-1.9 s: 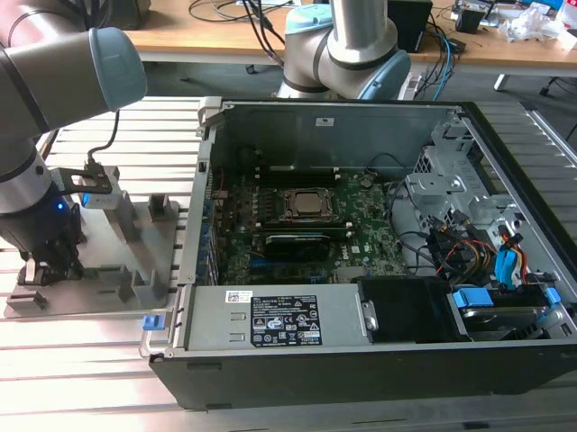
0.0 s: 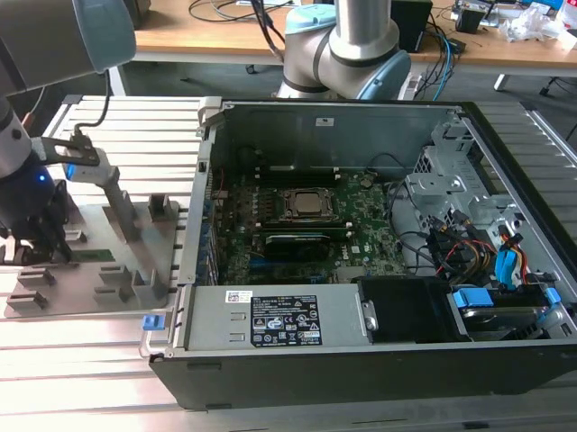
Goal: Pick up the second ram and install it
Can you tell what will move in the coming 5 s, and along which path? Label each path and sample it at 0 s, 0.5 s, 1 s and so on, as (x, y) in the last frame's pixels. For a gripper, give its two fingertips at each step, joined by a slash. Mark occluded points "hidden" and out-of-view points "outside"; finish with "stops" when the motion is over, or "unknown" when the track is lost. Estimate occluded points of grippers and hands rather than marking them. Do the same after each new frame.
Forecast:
green RAM stick: (59, 257) (57, 254) (55, 250) (52, 246) (48, 241) (44, 237) (41, 231) (36, 225) (32, 219) (27, 212) (22, 206)
gripper: (67, 268)/(66, 270) (64, 264)/(63, 267) (62, 262)/(61, 265) (59, 258)/(58, 261) (56, 254)/(55, 257) (53, 249)/(52, 252) (50, 245)/(48, 248) (46, 240)/(44, 242) (40, 232)/(39, 235) (36, 227)/(35, 230) (31, 220)/(29, 223)

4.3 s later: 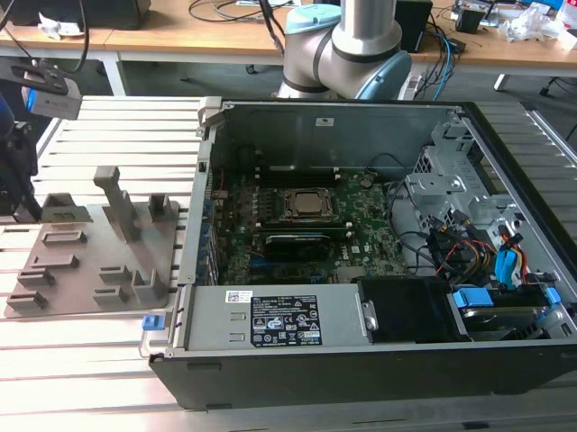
green RAM stick: (29, 215) (24, 208) (19, 202) (14, 195) (10, 187) (6, 179) (3, 170) (1, 163) (7, 163) (12, 163) (31, 163)
gripper: (38, 229)/(36, 232) (32, 222)/(31, 225) (27, 215)/(26, 218) (23, 210)/(22, 213) (20, 205)/(18, 208) (15, 199)/(13, 202) (10, 192)/(8, 195) (2, 181)/(0, 184) (2, 181)/(0, 184) (20, 181)/(18, 184) (40, 181)/(39, 184)

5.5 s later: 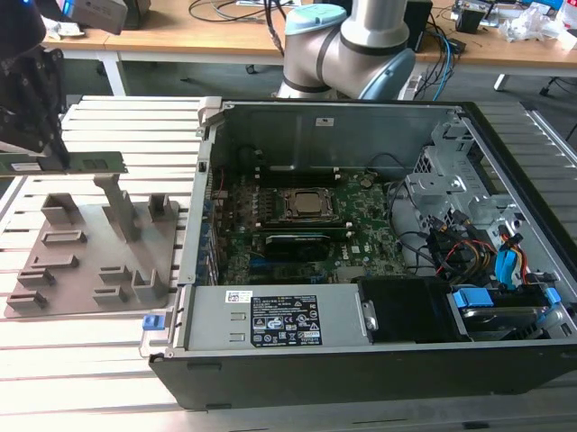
green RAM stick: (53, 163) (70, 163) (88, 163) (105, 163) (121, 163) (139, 163) (160, 163) (178, 163) (195, 163) (213, 163) (232, 163)
gripper: (60, 180)/(59, 183) (76, 180)/(74, 183) (94, 180)/(93, 182) (108, 179)/(107, 182) (125, 179)/(124, 182) (142, 178)/(141, 181) (165, 178)/(164, 181) (179, 178)/(178, 180) (198, 177)/(198, 180) (214, 177)/(214, 179) (233, 176)/(232, 179)

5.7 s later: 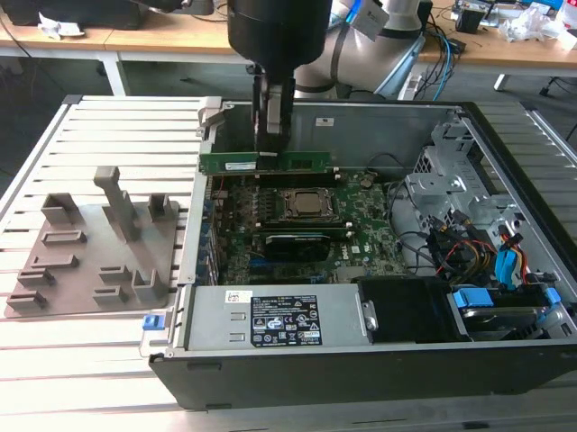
green RAM stick: (265, 163) (285, 163) (302, 163) (314, 162) (313, 156) (316, 156) (322, 159) (328, 163) (333, 166) stops
gripper: (261, 176)/(261, 178) (281, 175)/(281, 178) (302, 174)/(303, 177) (312, 174)/(312, 177) (310, 164)/(310, 167) (311, 164)/(311, 166) (315, 165)/(316, 167) (326, 168)/(326, 171) (331, 173)/(331, 176) stops

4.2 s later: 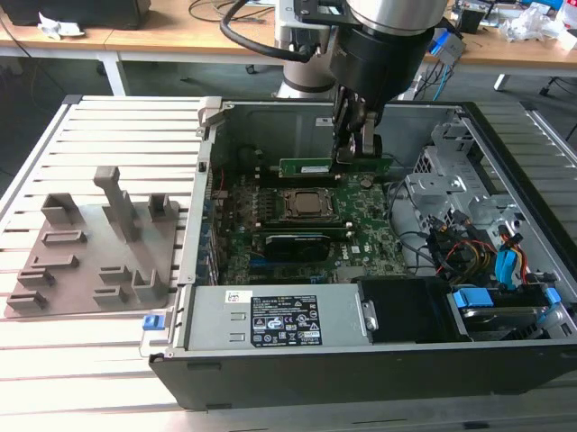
green RAM stick: (335, 167) (335, 167) (334, 166) (333, 165) (333, 165) (333, 166) (332, 168) (332, 171) (331, 174) (330, 177) (330, 180)

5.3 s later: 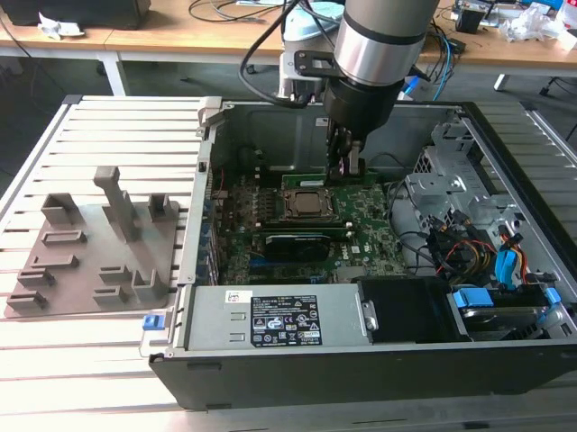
green RAM stick: (329, 182) (329, 184) (328, 186) (328, 188) (327, 189) (326, 190) (324, 191) (322, 192) (321, 194) (320, 197) (319, 200)
gripper: (329, 187)/(329, 190) (328, 190)/(328, 192) (328, 192)/(328, 194) (327, 194)/(328, 196) (327, 196)/(327, 198) (326, 197)/(326, 199) (323, 197)/(323, 200) (322, 199)/(322, 202) (320, 201)/(320, 203) (320, 204)/(320, 206) (320, 206)/(320, 209)

